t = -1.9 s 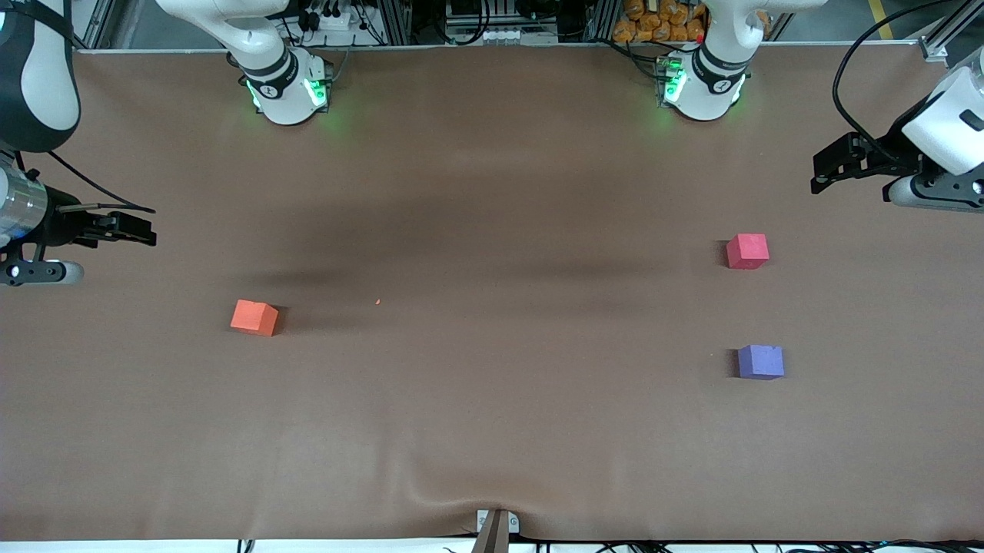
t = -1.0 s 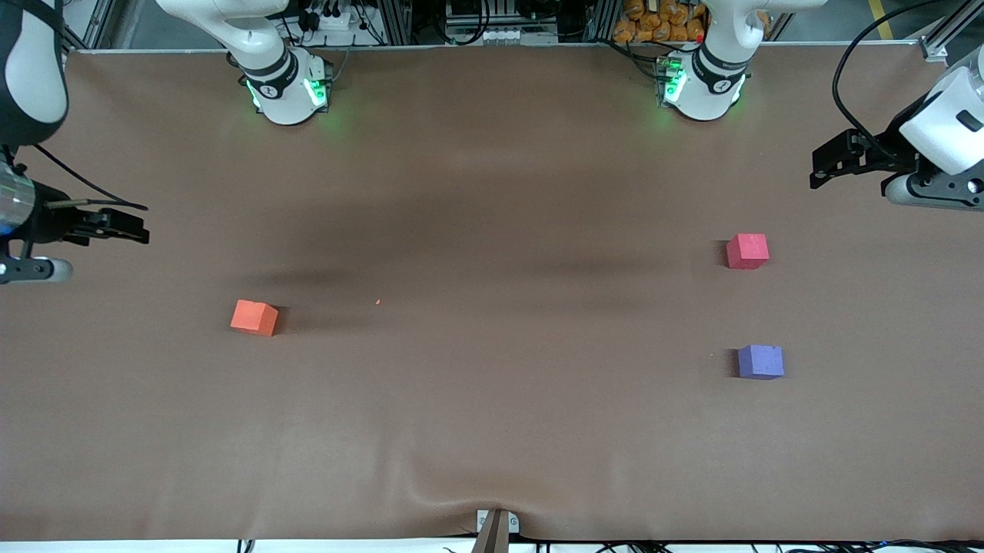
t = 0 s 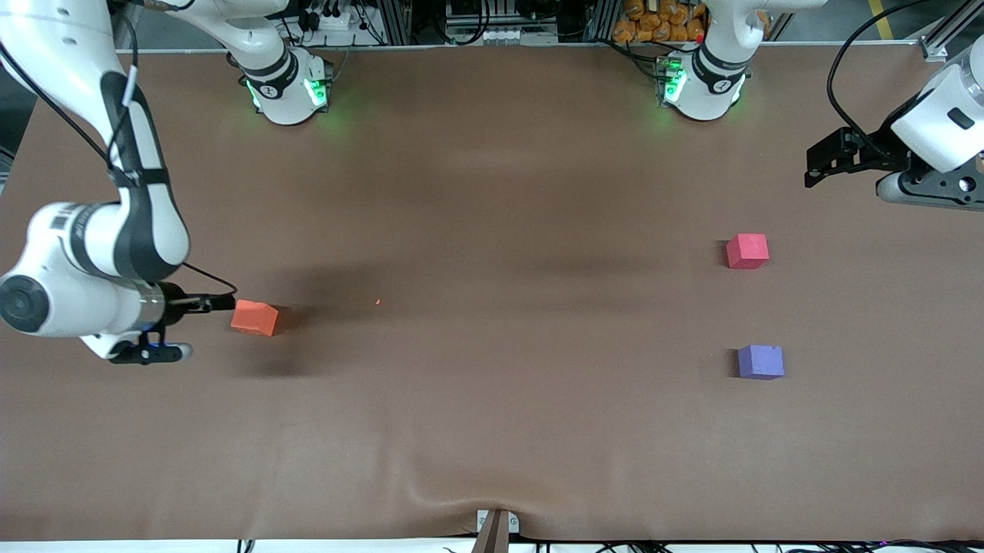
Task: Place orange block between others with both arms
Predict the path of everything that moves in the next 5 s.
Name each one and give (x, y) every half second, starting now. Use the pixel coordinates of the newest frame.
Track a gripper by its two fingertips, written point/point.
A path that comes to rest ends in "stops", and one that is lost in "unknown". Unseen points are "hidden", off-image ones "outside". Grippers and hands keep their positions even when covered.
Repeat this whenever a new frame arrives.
orange block: (255, 318) (255, 318) (255, 318) (255, 318) (254, 318) (254, 321) (292, 330) (378, 313) (449, 290) (477, 273) (486, 266)
robot's left gripper: (809, 183)/(874, 190) (810, 183)/(875, 190) (812, 184)/(877, 190) (828, 187)/(895, 191) (829, 187)/(897, 191) (836, 189)/(904, 191) (829, 196)/(896, 199) (814, 206)/(880, 211) (757, 237)/(817, 246) (703, 262)/(759, 268) (647, 296)/(698, 297)
robot's right gripper: (190, 305)/(232, 304) (215, 318)/(254, 317) (227, 318)/(264, 319) (232, 319)/(269, 320) (238, 318)/(269, 318) (243, 320)/(266, 321) (278, 335)/(302, 332) (361, 316)/(386, 311) (450, 281)/(475, 275) (469, 267)/(493, 262) (473, 263)/(496, 259)

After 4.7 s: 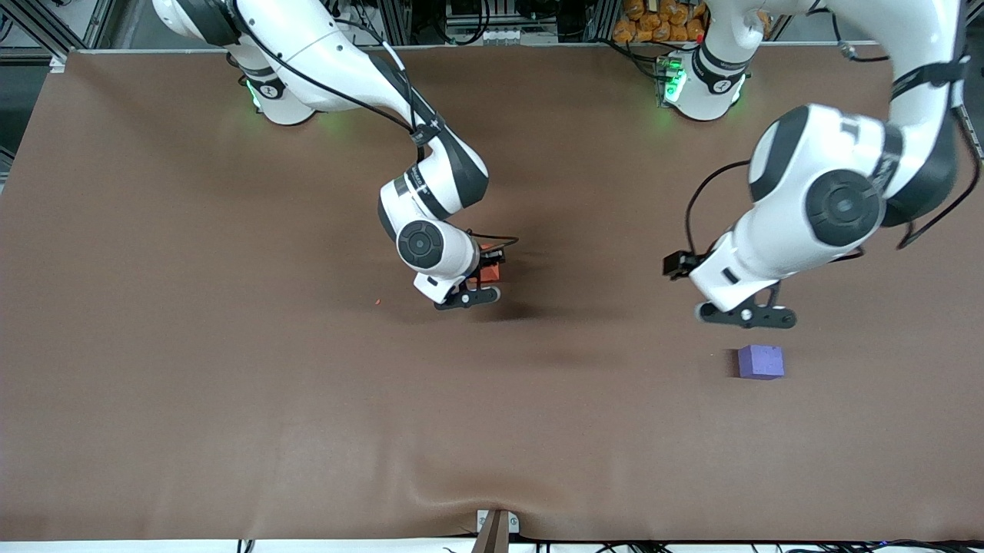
orange block: (483, 269) (487, 265) (489, 264) (489, 264) (489, 264) (489, 264) hidden (495, 264) (512, 263) (597, 273) (682, 282)
robot's left gripper: (673, 277)/(726, 280) (627, 302)/(676, 300) (621, 306)/(666, 299) (582, 300)/(625, 288) (522, 287)/(562, 274) (475, 279)/(513, 266) (468, 275)/(505, 265) (472, 273)/(501, 265) (494, 273)/(517, 266) (581, 311)/(606, 302) (677, 297)/(704, 290)
robot's right gripper: (471, 265)/(495, 260) (475, 260)/(499, 257) (468, 263)/(507, 258) (443, 289)/(484, 286) (342, 283)/(388, 284) (246, 265)/(296, 268) (139, 240)/(193, 244) (79, 234)/(139, 235) (57, 233)/(118, 234) (68, 234)/(127, 234) (75, 234)/(132, 233)

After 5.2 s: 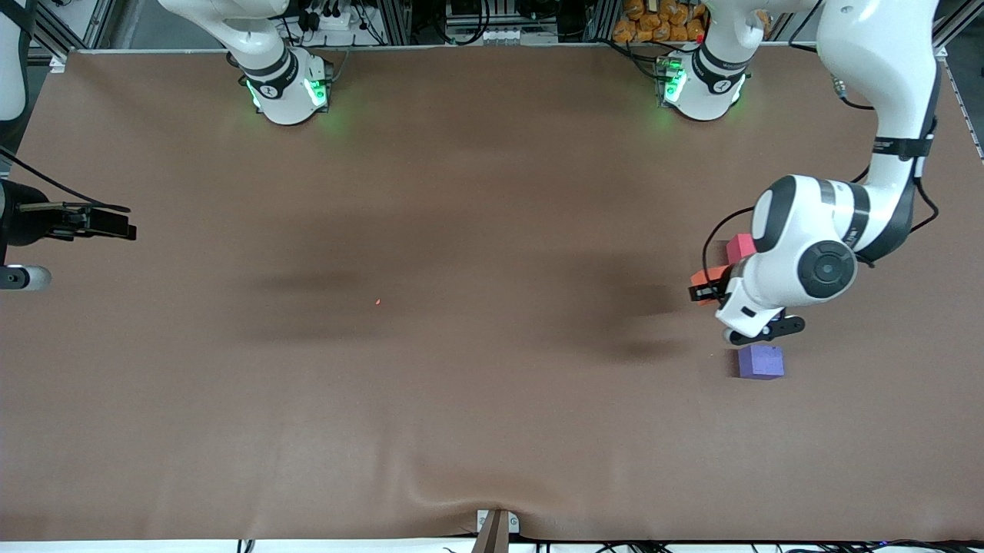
orange block: (712, 286) (735, 285) (758, 285) (757, 291) (756, 297) stops
robot's left gripper: (700, 292)/(726, 286) (731, 288)/(757, 284) (743, 289)/(769, 288) (747, 298)/(771, 297) (744, 303)/(768, 302) (740, 308)/(766, 307) (754, 312)/(796, 311) (772, 275)/(824, 277) (797, 245)/(856, 246) (806, 202)/(870, 204) (809, 165)/(876, 167)
robot's right gripper: (77, 234)/(133, 233) (77, 234)/(134, 233) (77, 235)/(133, 233) (77, 235)/(133, 234) (76, 235)/(133, 234) (77, 235)/(133, 234) (80, 236)/(137, 235) (78, 237)/(135, 235) (77, 238)/(133, 234) (76, 239)/(132, 233) (52, 237)/(110, 234)

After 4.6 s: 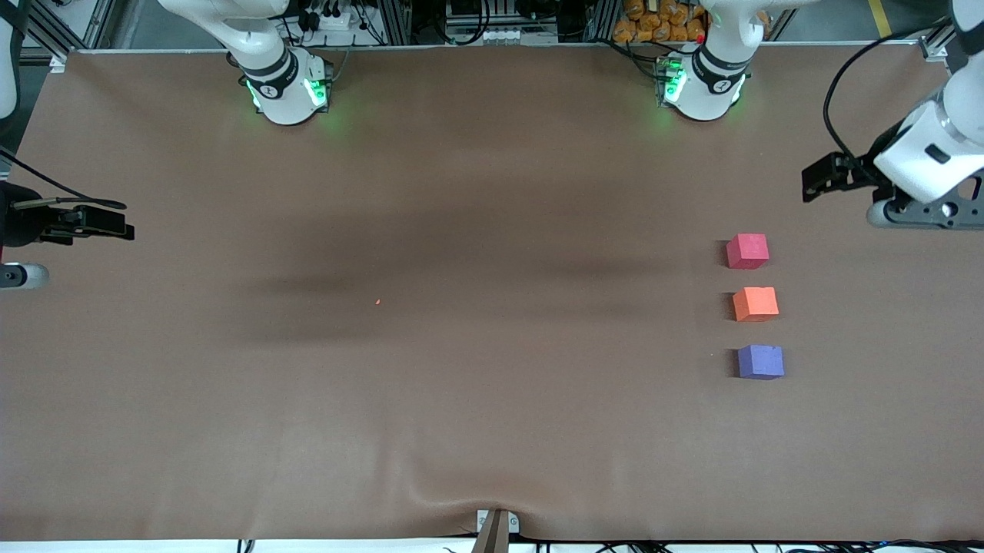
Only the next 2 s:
robot's left gripper: (806, 196)/(871, 198) (810, 165)/(876, 166) (829, 161)/(898, 162) stops
robot's right gripper: (75, 238)/(131, 233) (48, 237)/(107, 234) stops

